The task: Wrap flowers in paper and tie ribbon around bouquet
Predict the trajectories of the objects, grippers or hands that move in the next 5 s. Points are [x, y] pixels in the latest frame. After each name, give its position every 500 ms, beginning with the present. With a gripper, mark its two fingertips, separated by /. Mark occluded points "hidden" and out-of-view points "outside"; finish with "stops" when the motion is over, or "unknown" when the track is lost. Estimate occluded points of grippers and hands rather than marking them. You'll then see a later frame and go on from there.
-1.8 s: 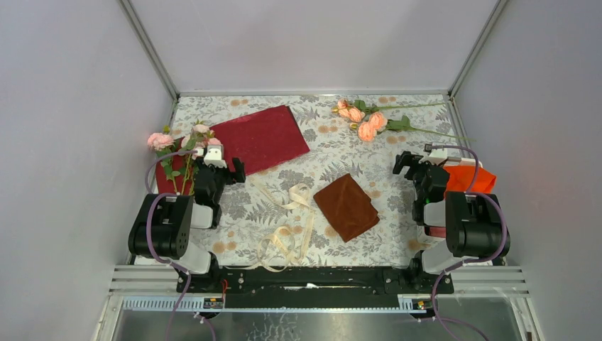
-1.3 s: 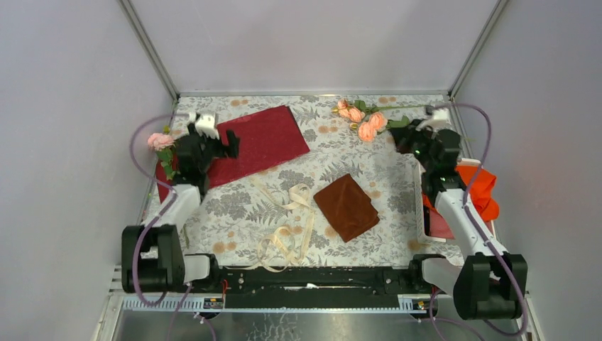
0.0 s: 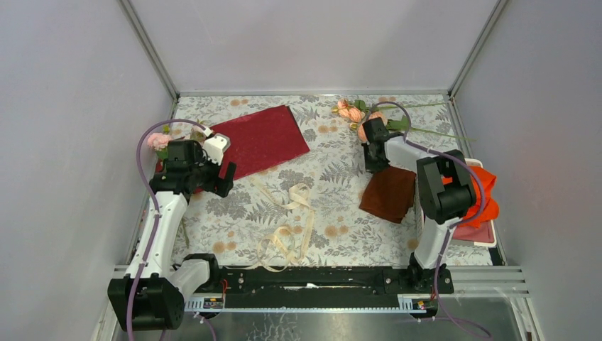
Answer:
dark red-brown wrapping paper: [231, 151] [231, 151] [231, 151] [231, 151] [231, 151] [227, 151] [267, 139] [309, 126] [343, 117] [333, 121] [323, 125]
small folded brown sheet: [388, 194] [387, 196] [388, 178] [390, 157] stops
cream ribbon: [286, 226] [286, 226] [286, 226] [286, 226] [286, 226] [286, 226] [285, 226] [285, 227] [282, 223] [267, 199] [253, 174]
pink flower stem: [197, 170] [197, 170] [197, 170] [197, 170] [197, 170] [195, 171] [201, 172] [207, 173] [212, 173] [205, 169] [198, 165]
pale pink flower stem: [190, 161] [190, 161] [190, 161] [190, 161] [190, 161] [188, 161] [196, 161] [204, 162] [209, 161] [202, 157] [194, 153]
robot's left gripper: [209, 173]/[232, 184] [209, 172]/[232, 184] [210, 175]/[232, 187] [219, 183]/[238, 197] [249, 194]/[262, 212] [255, 196]/[267, 216] [253, 192]/[265, 214] [262, 194]/[271, 217] [290, 235]/[282, 261] [290, 238]/[290, 238] [223, 153]/[223, 153]
robot's right gripper: [372, 172]/[372, 172] [370, 210]/[370, 210] [384, 200]/[384, 200] [355, 160]/[359, 160] [296, 134]/[313, 140] [285, 152]/[286, 153] [306, 86]/[306, 86] [373, 96]/[373, 96] [386, 116]/[386, 116] [386, 123]/[386, 123] [393, 117]/[393, 117]

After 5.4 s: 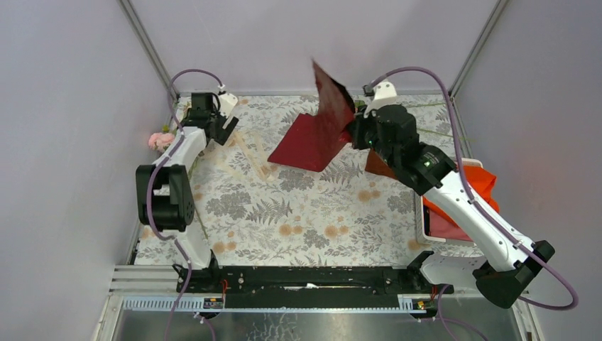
dark red-brown wrapping paper: [315, 129] [282, 149] [256, 165] [257, 165] [265, 165] [286, 148] [309, 127] [333, 106] [312, 130] [295, 147] [296, 148]
cream ribbon: [241, 154] [226, 152] [214, 151] hidden hidden hidden hidden [213, 153] stops
robot's left gripper: [197, 121]/[219, 133] [219, 101]/[242, 115] [265, 128]/[287, 131] [272, 133]/[277, 133] [280, 141]/[280, 141] [283, 151]/[283, 151] [284, 152]/[284, 152] [257, 93]/[257, 93] [232, 143]/[232, 143] [210, 144]/[210, 144] [209, 145]/[209, 145]
robot's right gripper: [349, 125]/[349, 125] [313, 152]/[313, 152] [299, 167]/[299, 167] [300, 166]/[300, 166] [299, 190]/[323, 177] [316, 167]/[338, 165] [325, 170]/[326, 170] [366, 117]/[366, 117] [336, 196]/[356, 197] [355, 184]/[382, 185] [348, 142]/[365, 147]

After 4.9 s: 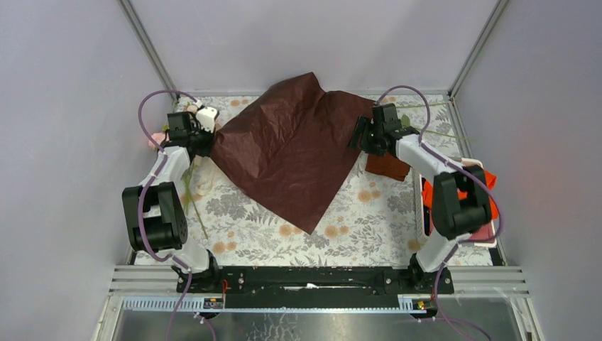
dark red-brown wrapping paper: [295, 147] [297, 156] [298, 165] [299, 175] [298, 185] stops
pink flower stem: [193, 162] [193, 162] [193, 162] [193, 162] [193, 162] [193, 162] [187, 146] [171, 102] [236, 97] [273, 105] [298, 127]
robot's left gripper: [209, 145]/[209, 145] [210, 148]/[210, 148] [206, 152]/[206, 152] [160, 161]/[187, 165] [174, 171]/[182, 172] [184, 166]/[192, 167] [189, 174]/[189, 174] [167, 139]/[167, 139] [236, 117]/[236, 117] [280, 125]/[280, 125] [248, 124]/[269, 121]
robot's right gripper: [349, 145]/[366, 151] [348, 143]/[362, 149] [355, 157]/[355, 157] [361, 179]/[361, 179] [369, 181]/[369, 181] [371, 184]/[371, 184] [371, 184]/[371, 184] [371, 184]/[371, 184] [370, 173]/[395, 178] [273, 165]/[289, 159] [286, 172]/[286, 172]

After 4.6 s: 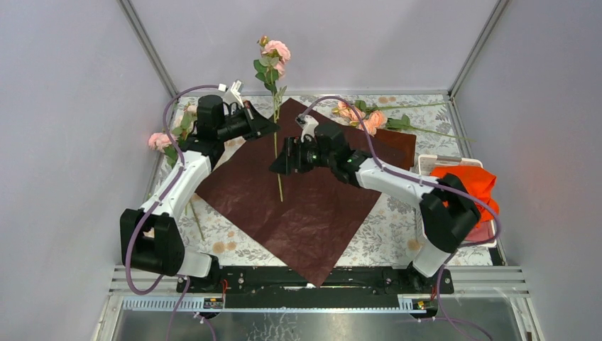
pink flower stem: [276, 106] [306, 135] [310, 147] [314, 156] stops
pink flower stem: [178, 173] [178, 173] [178, 173] [177, 173] [163, 151] [222, 127] [279, 131] [297, 148] [301, 158] stops
pale pink flower stem: [187, 149] [187, 149] [187, 149] [187, 149] [187, 149] [187, 149] [187, 149] [187, 149] [200, 136] [222, 113] [244, 91]
robot's left gripper: [279, 125]/[279, 125] [215, 126]/[238, 122] [160, 168]/[182, 163] [165, 165]/[178, 160] [154, 139]/[154, 139] [236, 105]/[236, 105] [261, 116]/[273, 115] [177, 125]/[202, 123] [175, 158]/[184, 158] [159, 146]/[159, 146] [243, 108]/[243, 108]
robot's right gripper: [270, 168]/[284, 165] [298, 183]/[298, 183] [313, 196]/[323, 196] [316, 188]/[323, 188] [319, 178]/[328, 177] [258, 163]/[277, 152] [257, 157]/[257, 157] [301, 171]/[315, 171] [305, 165]/[319, 164] [307, 156]/[322, 155] [249, 158]/[269, 147]

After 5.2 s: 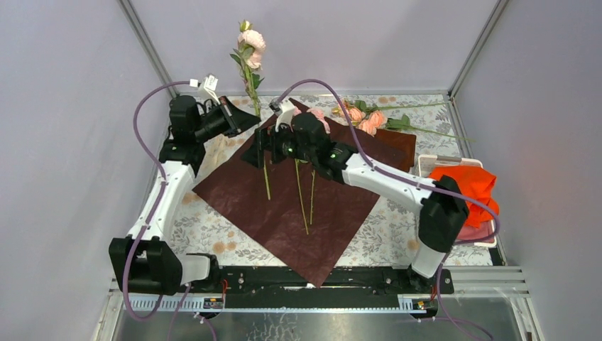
pale pink flower stem: [256, 98] [289, 121] [305, 153] stops
peach flower stem: [400, 128] [400, 128] [400, 128] [400, 128] [400, 128] [400, 128] [388, 122] [370, 111] [351, 101] [308, 162] [311, 168]
peach flower stem: [378, 109] [378, 109] [378, 109] [378, 109] [378, 109] [378, 109] [381, 105] [385, 98] [389, 92] stops
robot's left gripper: [259, 117]/[259, 117] [252, 133]/[268, 130] [225, 157]/[248, 160] [223, 165]/[245, 170] [222, 170]/[245, 175] [223, 173]/[245, 178] [223, 174]/[245, 178] [223, 174]/[245, 179] [222, 171]/[244, 176] stops
robot's right gripper: [242, 156]/[261, 147] [297, 165]/[297, 165] [301, 180]/[324, 179] [377, 80]/[397, 78] [389, 114]/[404, 113] [398, 124]/[415, 123] [392, 123]/[393, 123] [419, 101]/[419, 101] [382, 73]/[382, 73] [308, 158]/[308, 158] [297, 136]/[313, 131]

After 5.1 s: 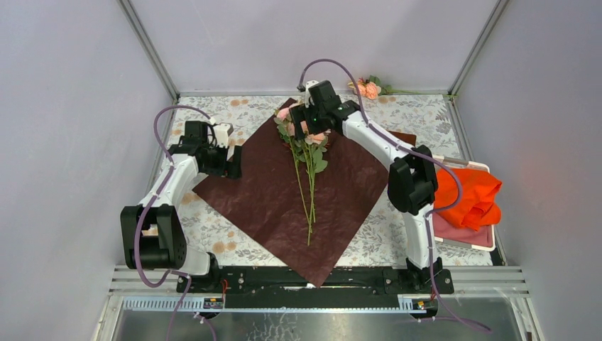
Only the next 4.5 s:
peach flower stem: [389, 90] [389, 90] [389, 90] [389, 87] [368, 92] [313, 110] [259, 128] [233, 138] [260, 134] [284, 138]
robot's left gripper: [218, 170]/[240, 174] [218, 171]/[240, 175] [219, 175]/[241, 178] [222, 178]/[243, 181] [223, 172]/[244, 176] [227, 111]/[247, 133] [229, 93]/[248, 118] [241, 111]/[243, 114] [249, 120]/[249, 120] [292, 164]/[292, 163]
robot's right gripper: [297, 134]/[318, 126] [365, 74]/[384, 78] [363, 91]/[378, 97] [369, 92]/[369, 92] [374, 54]/[374, 54] [297, 68]/[297, 68] [236, 148]/[236, 148] [239, 148]/[239, 148] [279, 118]/[302, 105] [328, 160]/[353, 157]

